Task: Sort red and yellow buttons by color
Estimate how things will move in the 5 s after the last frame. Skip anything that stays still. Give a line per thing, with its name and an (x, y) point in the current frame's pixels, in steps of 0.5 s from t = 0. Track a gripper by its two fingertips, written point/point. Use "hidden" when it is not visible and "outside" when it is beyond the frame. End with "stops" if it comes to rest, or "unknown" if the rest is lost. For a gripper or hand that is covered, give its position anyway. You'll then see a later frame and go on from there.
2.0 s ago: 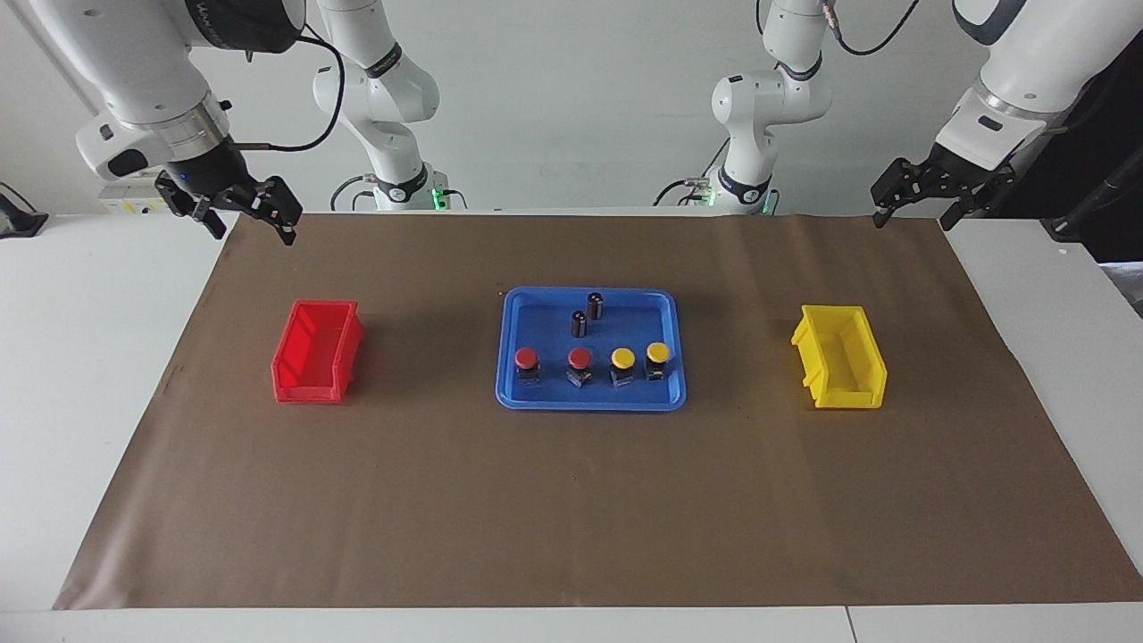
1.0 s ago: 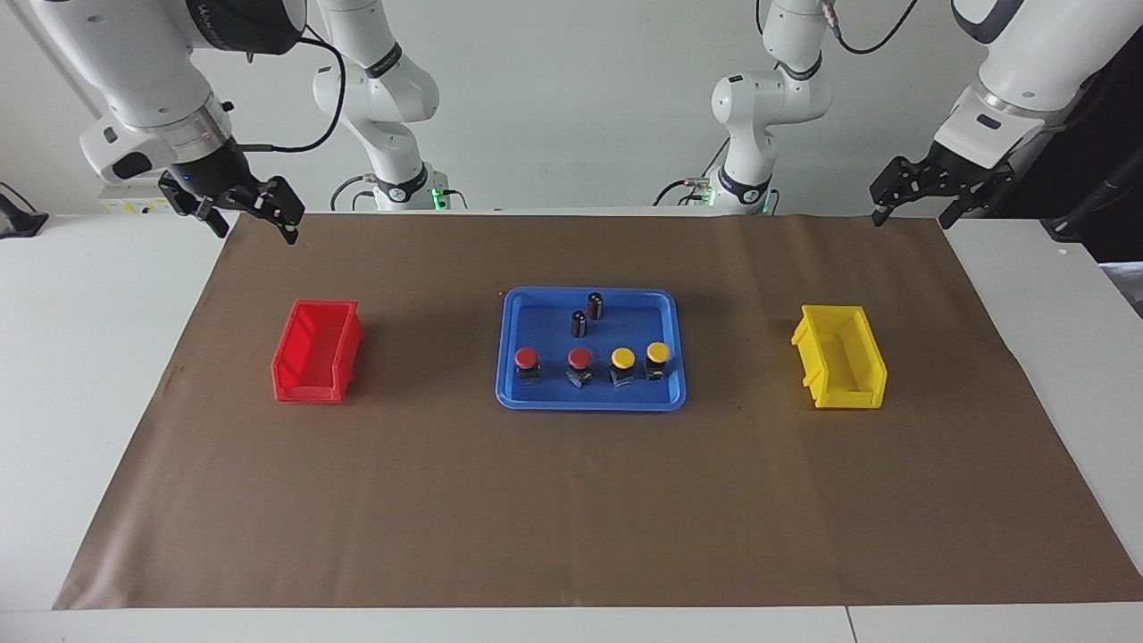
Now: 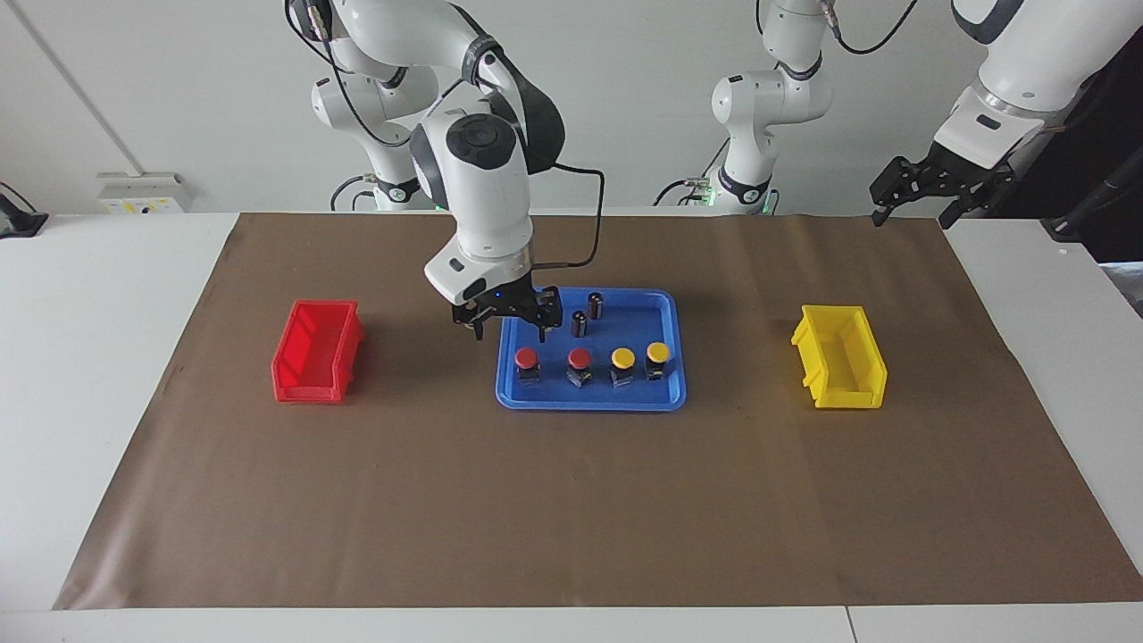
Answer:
red push button: (527, 364) (527, 364) (527, 364) (523, 363) (487, 348) (331, 304) (306, 315) (318, 329) stops
yellow push button: (657, 361) (657, 361) (657, 361) (657, 361) (657, 361) (657, 361) (657, 361) (658, 361) (684, 353) (758, 328) (836, 325)
robot's left gripper: (881, 221)/(944, 223) (881, 221)/(944, 223) (881, 221)/(944, 223) (878, 220)/(939, 221) (781, 272)/(837, 268) (658, 341)/(700, 334) (652, 358)/(692, 350) (641, 354)/(678, 348) (650, 355)/(670, 351) (731, 318)/(754, 314) (845, 315)/(868, 314)
robot's right gripper: (482, 336)/(540, 339) (497, 356)/(548, 358) (508, 358)/(550, 357) (511, 362)/(543, 362) (478, 348)/(502, 349) (300, 292)/(326, 290) (289, 309)/(314, 305) (307, 331)/(329, 328) (312, 330)/(334, 327) (311, 328)/(335, 325) (287, 314)/(327, 307)

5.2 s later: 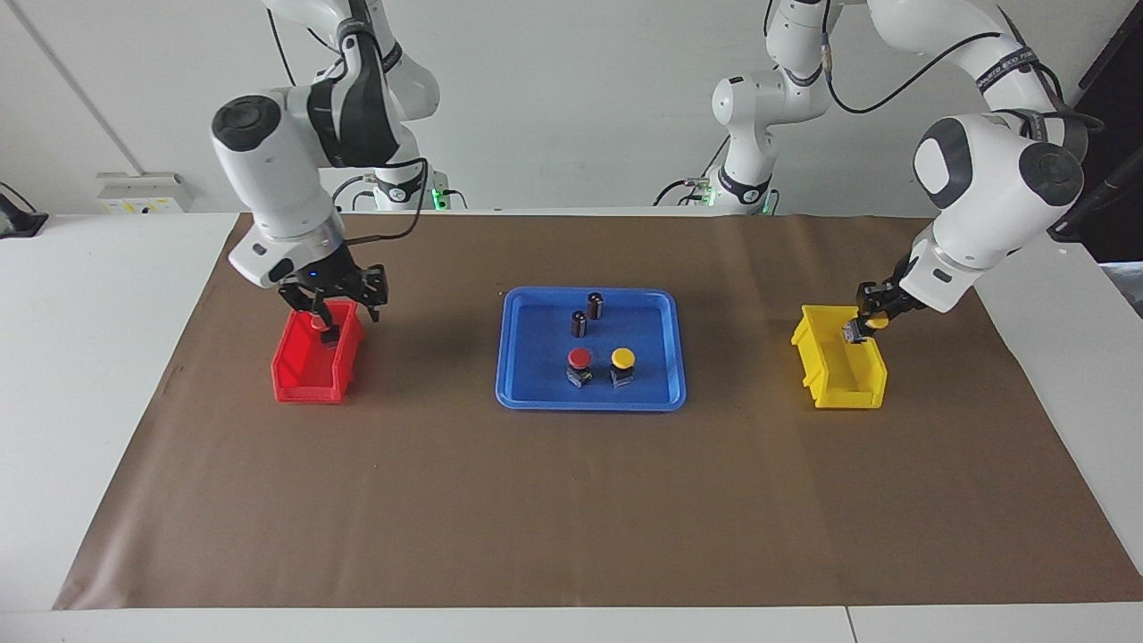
red push button: (579, 366) (579, 366) (579, 366) (579, 366) (576, 365) (519, 348) (310, 309) (289, 331) (298, 344) (306, 353) (313, 358)
yellow push button: (864, 327) (847, 333) (836, 335) stops
yellow push button: (621, 366) (621, 366) (621, 366) (621, 366) (621, 366) (621, 366) (621, 366) (621, 366) (624, 365) (674, 357) (826, 351)
robot's left gripper: (864, 318)/(886, 316) (845, 323)/(865, 322) (831, 331)/(851, 330) (822, 331)/(857, 328) (839, 318)/(885, 315) (818, 291)/(874, 292) (646, 349)/(696, 345) (595, 362)/(642, 356) (610, 364)/(638, 359) (649, 354)/(669, 350) (855, 346)/(878, 346)
robot's right gripper: (329, 322)/(372, 318) (524, 345)/(565, 347) (552, 364)/(590, 366) (561, 364)/(598, 364) (563, 365)/(591, 366) (517, 352)/(540, 353) (283, 305)/(310, 303) (274, 330)/(299, 327) (282, 346)/(306, 343) (292, 358)/(315, 355) (299, 359)/(321, 356)

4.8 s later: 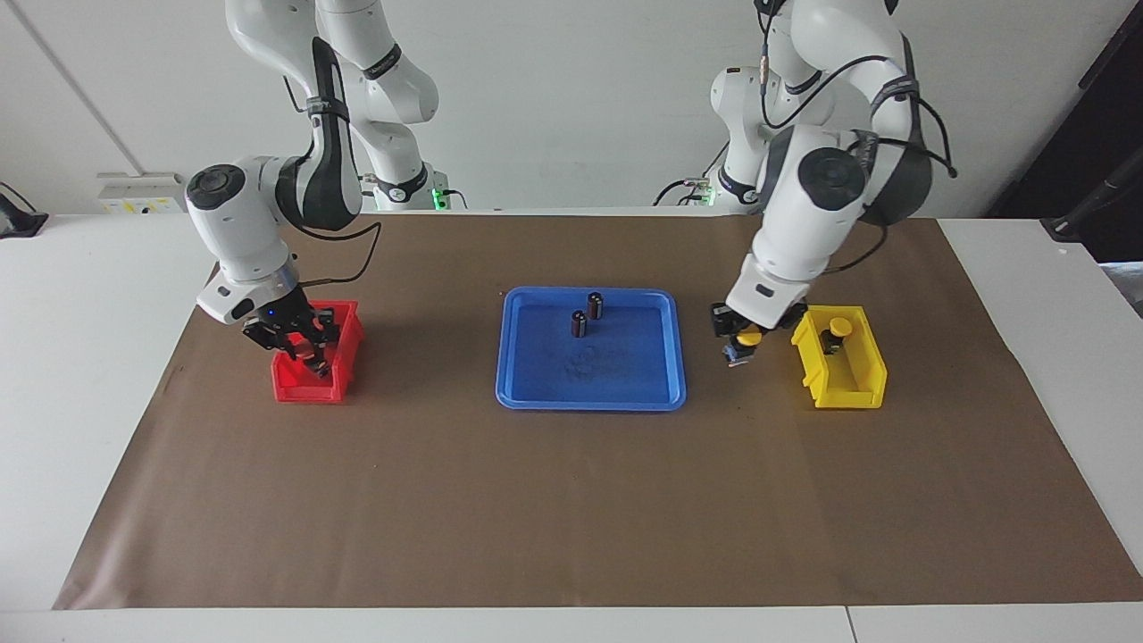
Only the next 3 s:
yellow push button: (741, 347) (889, 356) (861, 359) (849, 363) stops
robot's left gripper: (765, 342)/(787, 340) (883, 354)/(905, 355) (853, 355)/(874, 357) (839, 361)/(859, 363) (834, 362)/(863, 365) (850, 334)/(903, 340) (882, 269)/(944, 275)
robot's right gripper: (296, 359)/(319, 356) (296, 359)/(325, 355) (253, 325)/(311, 318) (207, 222)/(273, 221) (198, 229)/(264, 231) stops

